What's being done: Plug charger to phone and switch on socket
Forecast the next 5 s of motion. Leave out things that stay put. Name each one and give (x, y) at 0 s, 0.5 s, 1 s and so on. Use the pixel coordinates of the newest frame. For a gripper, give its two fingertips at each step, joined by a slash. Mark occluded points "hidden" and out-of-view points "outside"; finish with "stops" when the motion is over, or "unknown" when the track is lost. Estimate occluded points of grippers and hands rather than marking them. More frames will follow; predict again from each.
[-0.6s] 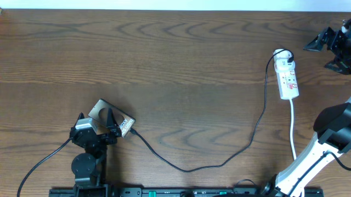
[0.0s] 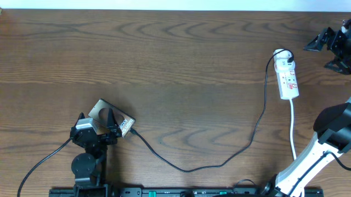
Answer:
robot's right gripper: (306, 48)/(325, 65) (306, 48)/(325, 65) (306, 48)/(325, 65) (290, 14)/(319, 20) (242, 43)/(274, 28) (242, 94)/(276, 81) (238, 115)/(269, 103) (252, 112)/(282, 111) stops

